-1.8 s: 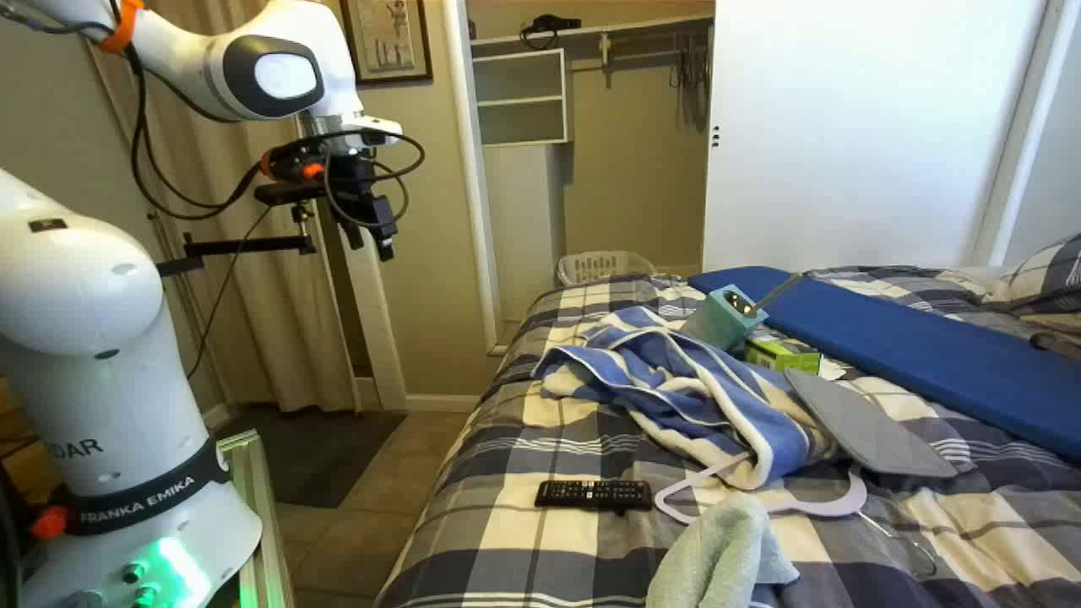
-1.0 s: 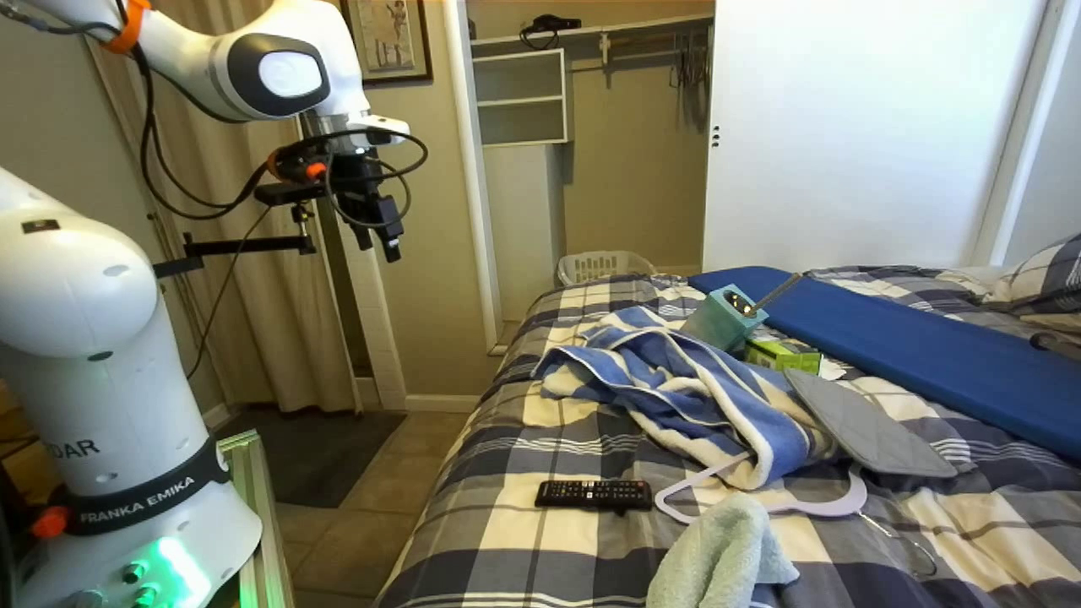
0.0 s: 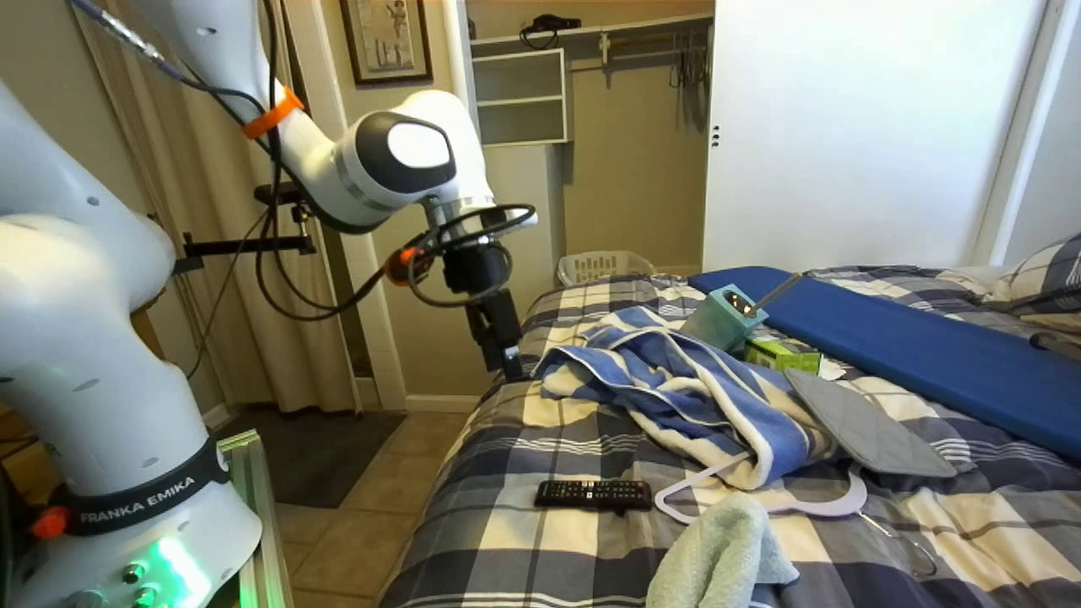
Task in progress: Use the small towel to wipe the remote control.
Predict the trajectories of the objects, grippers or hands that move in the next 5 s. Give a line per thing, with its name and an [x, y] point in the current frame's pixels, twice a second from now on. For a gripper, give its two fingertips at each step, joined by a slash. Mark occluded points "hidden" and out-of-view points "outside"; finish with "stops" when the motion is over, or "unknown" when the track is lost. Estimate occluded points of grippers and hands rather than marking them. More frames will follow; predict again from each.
gripper: [517, 376]/[499, 370] [538, 424]/[518, 413] [538, 421]/[518, 411] [586, 453]/[569, 454] [635, 523]/[611, 516] [670, 560]/[637, 546] [695, 602]/[659, 586] [697, 599]/[680, 590] [675, 576]/[674, 575] [664, 573]/[651, 561] [654, 551]/[653, 550]

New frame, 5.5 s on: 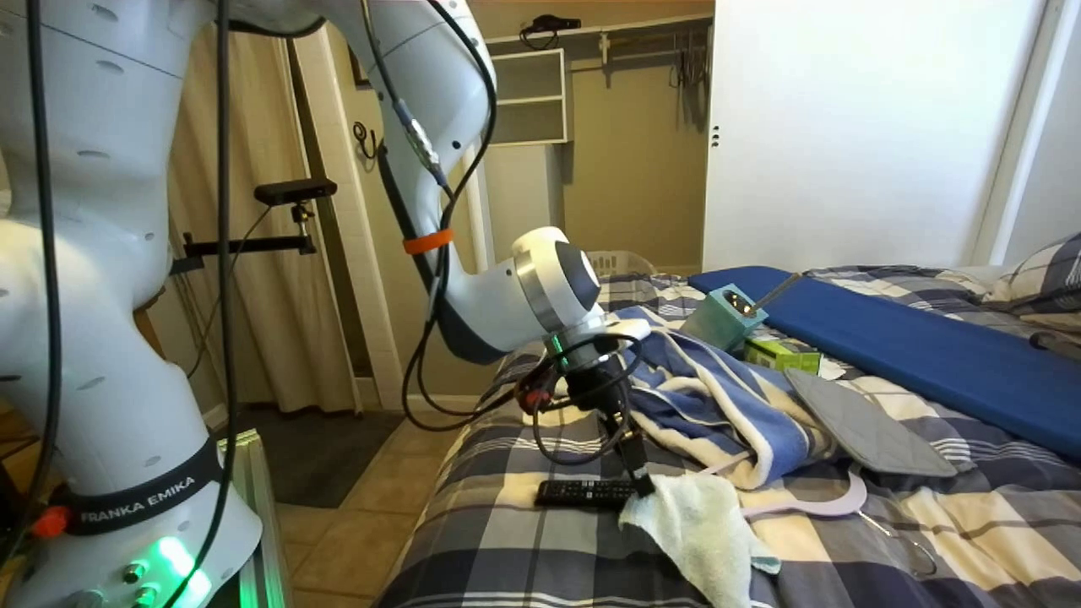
small light blue towel: [701, 530] [650, 494] [605, 471] [587, 471] [587, 473] [587, 475] [586, 476] stops
gripper: [647, 491]/[647, 491] [600, 416]/[599, 416] [542, 427]/[542, 426] [510, 453]/[510, 452] [536, 452]/[536, 451] [544, 452]/[540, 440] [590, 410]/[577, 385] [577, 448]/[570, 414] [583, 466]/[578, 435] [590, 484]/[587, 467] [594, 488]/[594, 487]

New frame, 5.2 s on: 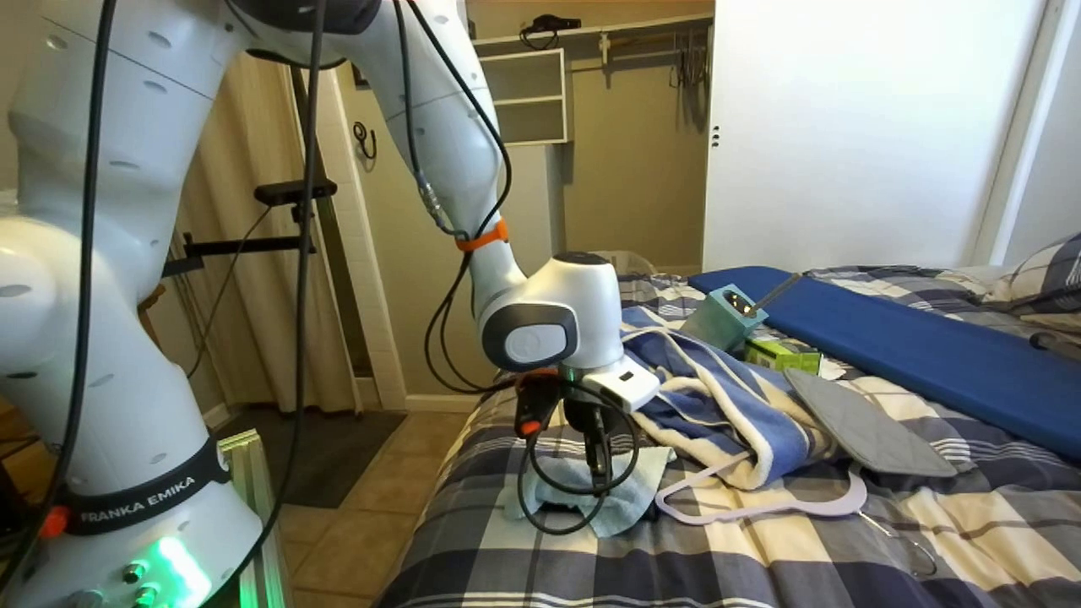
small light blue towel: [591, 485] [615, 500] [618, 495] [574, 494] [556, 490] [542, 482] [530, 475] [518, 474] [506, 478] [506, 481] [523, 488]
black remote control: [595, 500] hidden hidden hidden hidden [532, 500] [532, 500] [532, 500] [532, 500] [533, 501] [555, 508]
gripper: [601, 493]/[601, 492] [637, 504]/[636, 503] [624, 493]/[624, 492] [563, 500]/[563, 499] [546, 489]/[546, 488] [548, 482]/[548, 481] [524, 451]/[523, 450] [510, 456]/[509, 455] [474, 476]/[474, 475] [504, 488]/[504, 487] [536, 497]/[536, 496]

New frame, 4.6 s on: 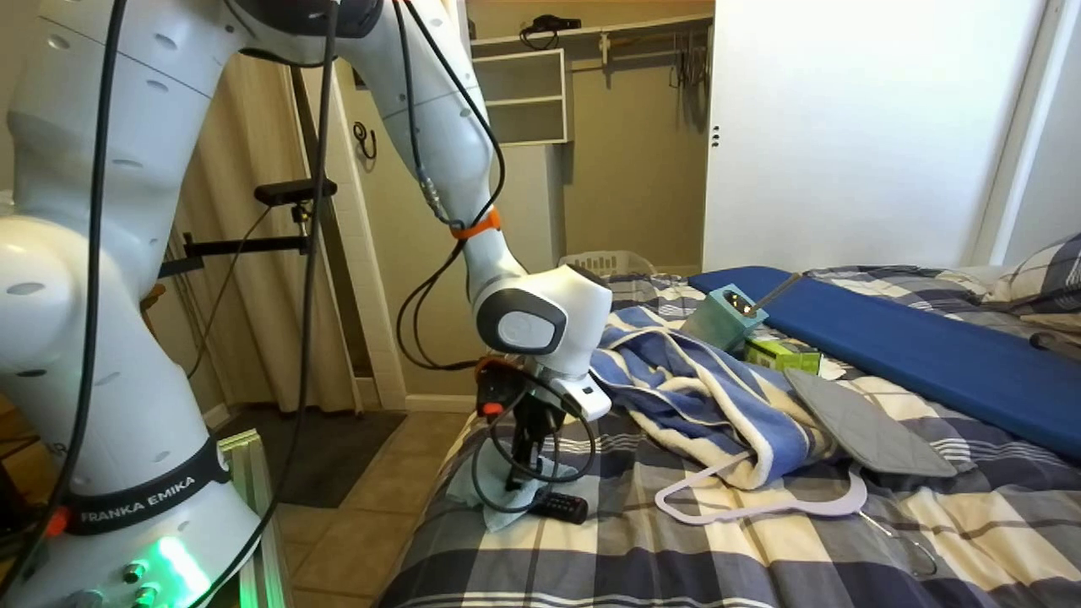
small light blue towel: [507, 481] [527, 489] [548, 496] [566, 503] [574, 504] [562, 494] [550, 485] [542, 491] [540, 497] [571, 502] [624, 497]
black remote control: [534, 502] [561, 510] [583, 516] [584, 517] [582, 516] [574, 514] stops
gripper: [512, 490]/[512, 489] [542, 499]/[542, 498] [570, 507]/[570, 506] [596, 512]/[597, 511] [619, 514]/[619, 513] [598, 500]/[598, 499] [535, 485]/[535, 484] [501, 483]/[501, 482] [545, 500]/[545, 499] [599, 512]/[599, 511] [633, 522]/[634, 520]

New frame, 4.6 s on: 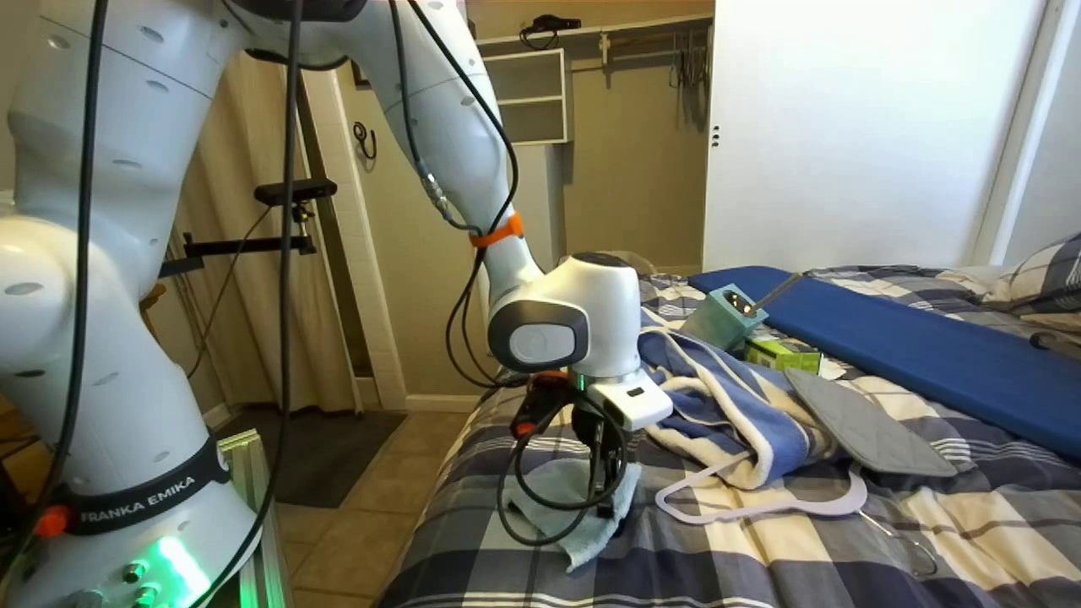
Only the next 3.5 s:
small light blue towel: [578, 503] [636, 495] [694, 486] [688, 471] [682, 455] stops
gripper: [606, 515]/[606, 514] [645, 515]/[645, 514] [697, 443]/[697, 441] [706, 391]/[706, 390] [655, 370]/[645, 352] [563, 430]/[553, 394] [542, 406]/[537, 380] [533, 305]/[521, 294]

